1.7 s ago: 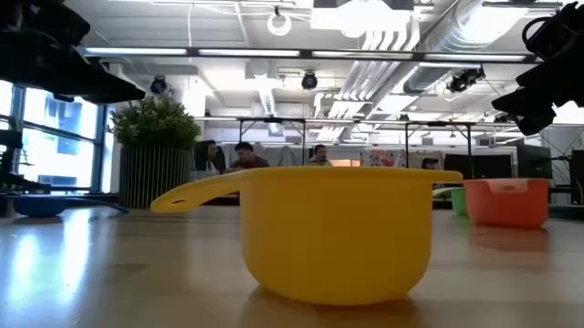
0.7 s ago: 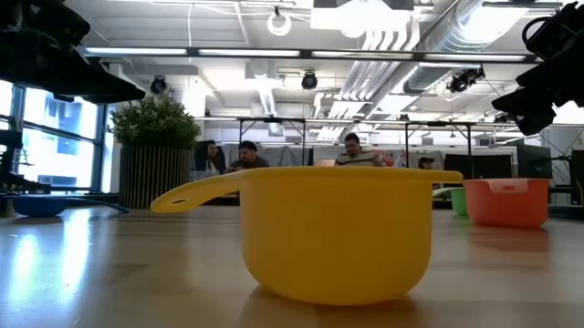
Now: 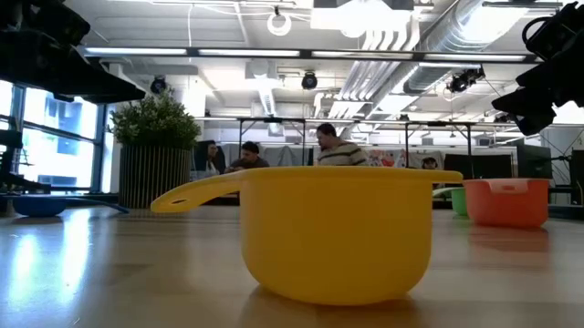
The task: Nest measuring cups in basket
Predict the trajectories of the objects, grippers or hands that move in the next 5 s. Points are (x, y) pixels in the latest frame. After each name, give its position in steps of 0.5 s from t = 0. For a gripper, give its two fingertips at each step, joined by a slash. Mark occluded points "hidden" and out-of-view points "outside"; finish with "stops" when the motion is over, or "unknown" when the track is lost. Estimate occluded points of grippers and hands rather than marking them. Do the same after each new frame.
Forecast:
robot's right gripper: (516, 85)/(493, 106) (516, 85)/(493, 106) (516, 85)/(493, 106) (516, 85)/(493, 106) (514, 86)/(492, 107) (510, 84)/(491, 108) outside/(472, 14) outside outside outside outside

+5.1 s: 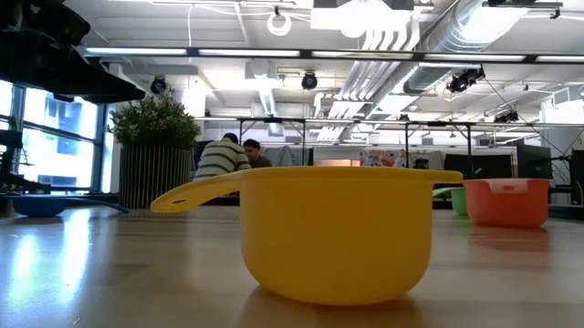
robot's left gripper: (145, 95)/(137, 90) (145, 95)/(137, 90) (145, 95)/(137, 90) (145, 95)/(137, 90) (145, 95)/(137, 90) (145, 95)/(138, 86) (145, 97)/(139, 83) (143, 101)/(140, 79) (143, 102)/(140, 78) (143, 102)/(141, 78) (144, 104)/(144, 81)
robot's right gripper: outside outside outside (454, 5)/(473, 18) (445, 45)/(469, 52) (450, 68)/(477, 69) (452, 84)/(475, 84) (452, 119)/(466, 117) (438, 141)/(446, 140) (467, 175)/(471, 173) (477, 197)/(481, 192)

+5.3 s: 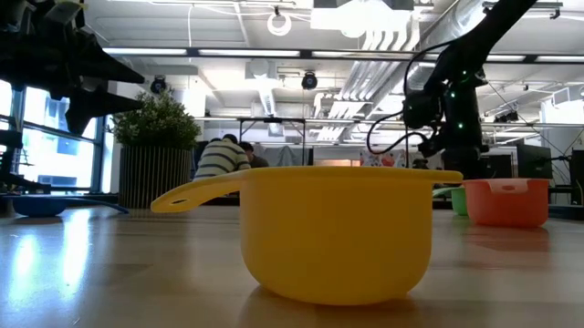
green measuring cup: (469, 200) (466, 200) (476, 167) (486, 134) (498, 133) (502, 148) (502, 158) (503, 165) (505, 182) (506, 195) (506, 195)
robot's right gripper: (473, 199)/(475, 196) (476, 199)/(476, 199) (466, 166)/(466, 166) (473, 140)/(473, 140) (479, 135)/(479, 135) (478, 155)/(478, 155) (481, 158)/(481, 158) (479, 165)/(479, 165) (483, 165)/(481, 165) (487, 164)/(477, 165) (477, 166)/(470, 166)

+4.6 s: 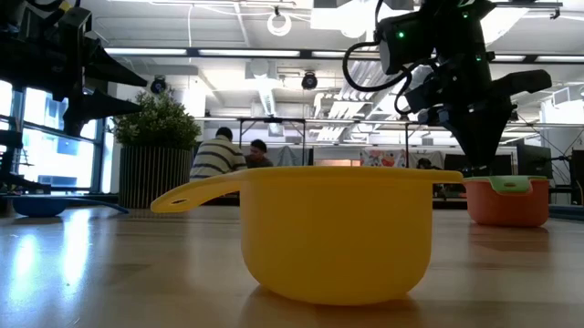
robot's left gripper: (144, 107)/(148, 85) (143, 107)/(148, 85) (147, 86)/(151, 61) (146, 25)/outside outside outside (234, 45)/(244, 24) (263, 82)/(278, 62) (282, 123)/(300, 104) (292, 159)/(312, 140) (294, 178)/(316, 160)
robot's right gripper: (488, 164)/(479, 165) (473, 166)/(467, 166) (433, 146)/(433, 147) (369, 69)/(373, 74) (348, 14)/(354, 20) (346, 2)/(353, 9) (347, 5)/(354, 11) (351, 9)/(358, 15) (358, 20)/(365, 25) (363, 28)/(370, 32) (364, 29)/(370, 32)

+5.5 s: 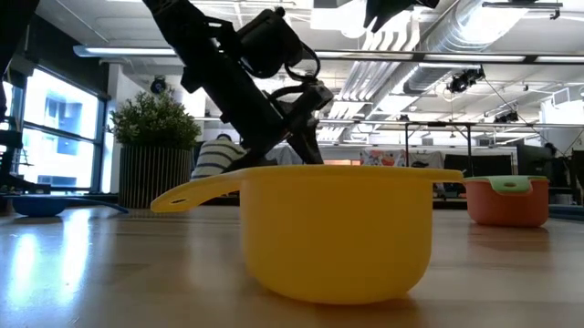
purple measuring cup: hidden hidden hidden hidden hidden (318, 102) (318, 102) (319, 102) (323, 99) (322, 95) (322, 91)
robot's left gripper: (304, 199)/(327, 181) (306, 196)/(313, 191) (311, 191)/(311, 191) (306, 166)/(306, 166) (308, 124)/(309, 123) (315, 105)/(315, 105) (317, 103)/(317, 103) (315, 104)/(315, 104) (325, 98)/(325, 98) (325, 99)/(325, 98) (327, 97)/(330, 93)
robot's right gripper: (365, 29)/(371, 33) (366, 30)/(373, 34) (365, 27)/(372, 32) (385, 7)/(392, 13) outside (409, 41)/(424, 48) (363, 79)/(375, 86) (343, 82)/(358, 91) (342, 86)/(358, 95) (350, 97)/(352, 98) (351, 98)/(351, 98)

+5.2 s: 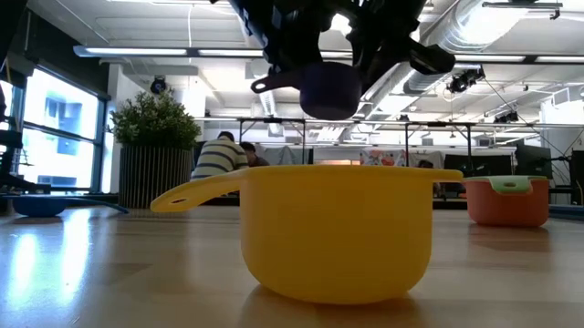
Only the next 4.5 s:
purple measuring cup: (322, 89) (350, 104) (388, 108) (409, 90) (447, 97) (488, 132) (497, 155) (503, 168) (503, 169) (504, 191)
robot's left gripper: (326, 98)/(330, 91) (319, 100)/(324, 88) (313, 82)/(317, 70) (311, 83)/(319, 69) (312, 83)/(322, 68) (317, 80)/(328, 63) (333, 66)/(344, 48) stops
robot's right gripper: (352, 99)/(352, 99) (380, 109)/(380, 109) (405, 109)/(405, 109) (407, 84)/(407, 84) (434, 113)/(434, 113) (479, 139)/(479, 139) (477, 150)/(477, 150) (483, 161)/(483, 161) (484, 162)/(482, 163) (486, 153)/(479, 157)

